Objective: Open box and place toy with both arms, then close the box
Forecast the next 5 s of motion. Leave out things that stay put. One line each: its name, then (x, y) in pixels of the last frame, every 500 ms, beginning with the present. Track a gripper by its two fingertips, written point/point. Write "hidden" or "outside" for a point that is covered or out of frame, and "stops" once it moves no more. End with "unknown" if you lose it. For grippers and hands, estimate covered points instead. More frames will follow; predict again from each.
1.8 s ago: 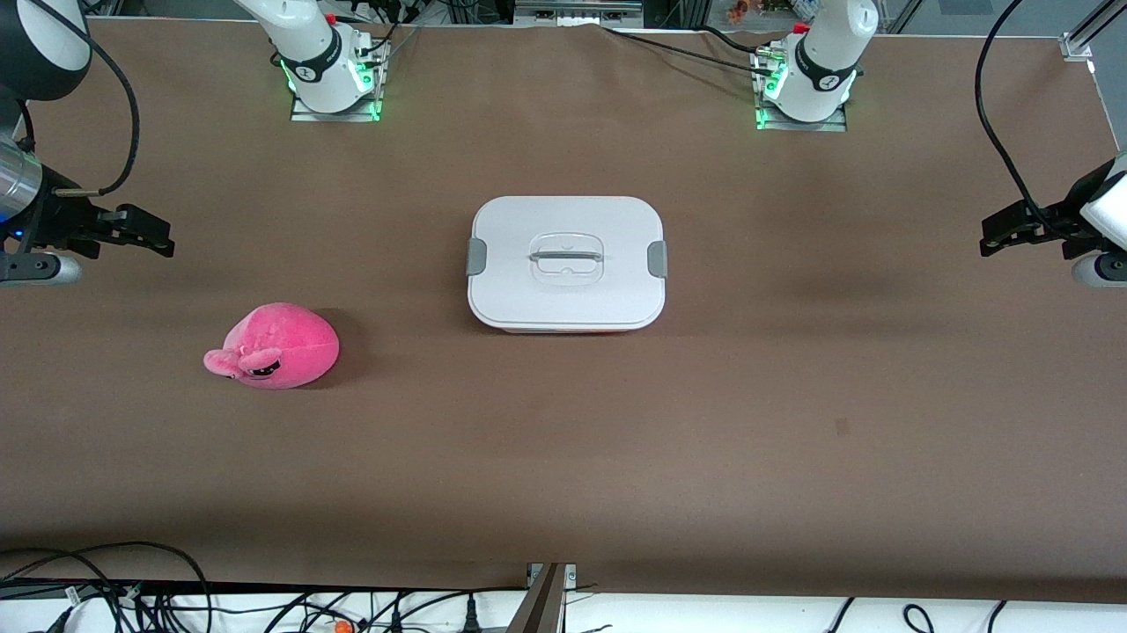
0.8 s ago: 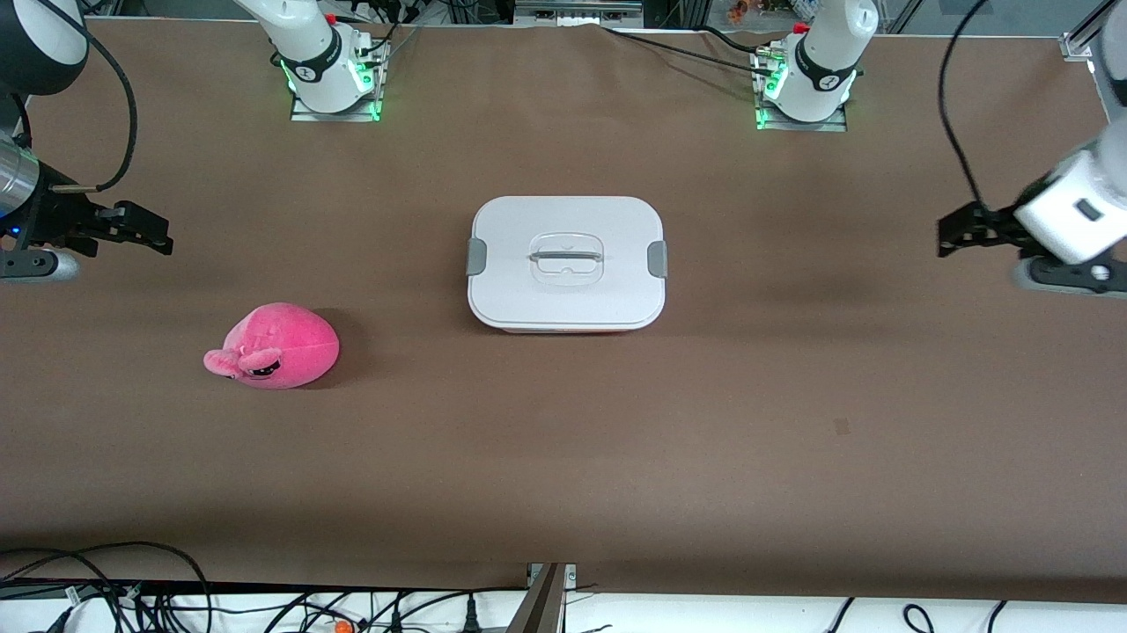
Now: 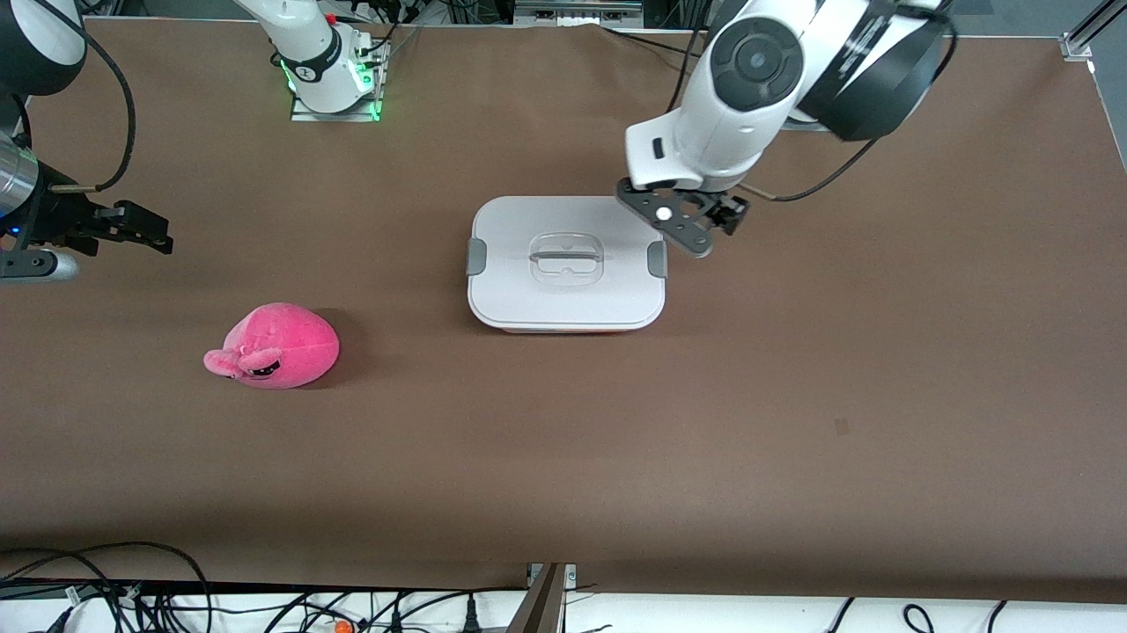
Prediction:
white box lid with grey clips: (567, 262) (567, 262) (567, 262) (567, 262) (573, 257) (581, 251) (642, 266) (824, 318) (980, 325) (970, 320) (970, 320)
robot's left gripper: (656, 186)/(707, 222) (587, 201)/(612, 251) (561, 219)/(574, 266) (564, 228)/(570, 275) (560, 236)/(562, 251) (564, 239)/(564, 242) (609, 234)/(610, 238) (836, 309)/(838, 313) (999, 317)/(1001, 321) (988, 313)/(990, 317) (989, 312)/(991, 317)
robot's right gripper: (99, 248)/(167, 247) (99, 247)/(167, 246) (100, 246)/(168, 245) (101, 246)/(168, 244) (101, 246)/(168, 244) (101, 246)/(168, 244) (101, 245)/(168, 244) (100, 245)/(168, 244) (100, 245)/(168, 244) (107, 255)/(175, 253) (173, 298)/(234, 293)

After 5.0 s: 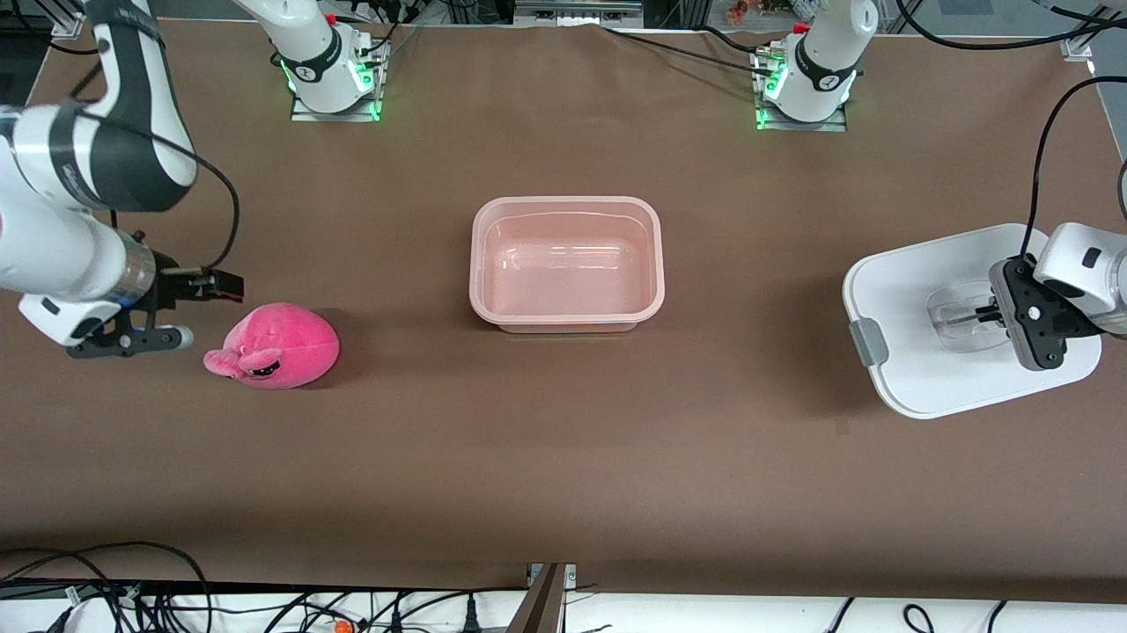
pink plush toy: (275, 345) (275, 345) (276, 343) (279, 339) (320, 314) (397, 263) (456, 240) (500, 240) (530, 256) (549, 264) (567, 271)
robot's right gripper: (175, 301)/(236, 296) (210, 334)/(264, 329) (239, 338)/(281, 335) (249, 338)/(261, 336) (283, 321)/(288, 319) (376, 260)/(381, 257) (483, 199)/(486, 194) (506, 225)/(508, 221) (529, 246)/(531, 242) (542, 262)/(543, 258) (560, 277)/(571, 252)

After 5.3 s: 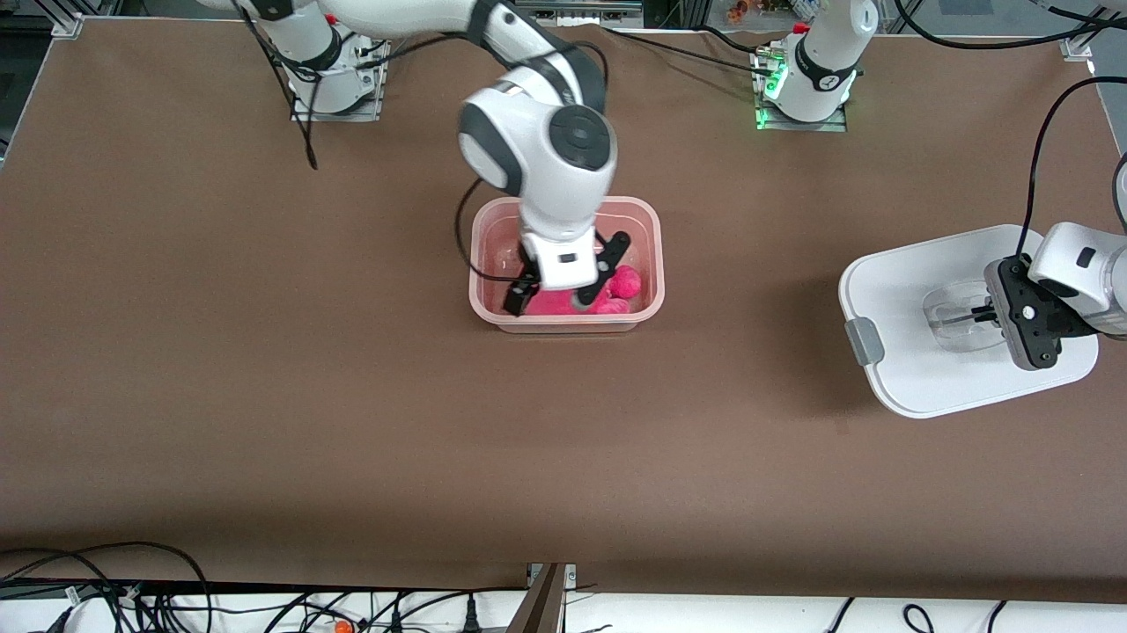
white box lid with grey clips: (969, 320) (912, 320) (801, 301) (688, 280) (586, 262) (578, 262) (572, 262) stops
robot's left gripper: (985, 312)/(987, 317) (934, 312)/(935, 317) (774, 281)/(774, 286) (642, 261)/(642, 265) (586, 250)/(586, 254) (578, 250)/(578, 254) (570, 251)/(570, 255) (562, 246)/(562, 249) (562, 247)/(562, 253) (570, 245)/(577, 284) (674, 295)/(712, 344)
robot's right gripper: (518, 309)/(548, 268) (370, 277)/(431, 240) (205, 223)/(273, 199) (157, 208)/(223, 197) (127, 214)/(197, 208) (108, 216)/(181, 211) stops

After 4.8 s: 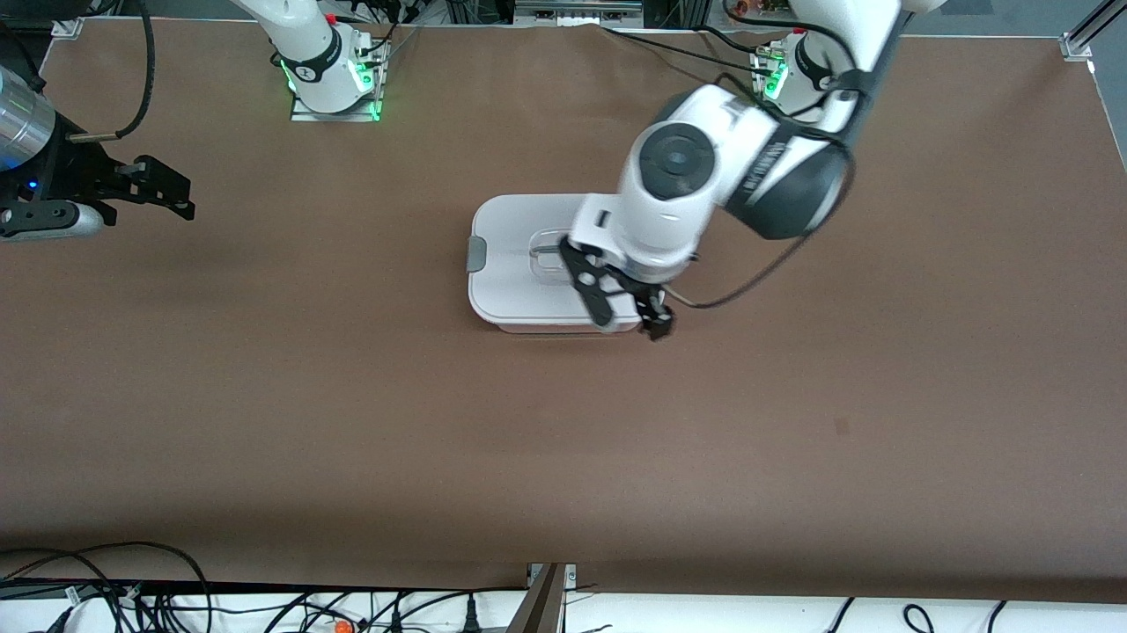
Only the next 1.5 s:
robot's left gripper: (621, 277)/(648, 329) (813, 324)/(873, 370) (979, 322)/(1064, 358) (1007, 252)/(1084, 254)

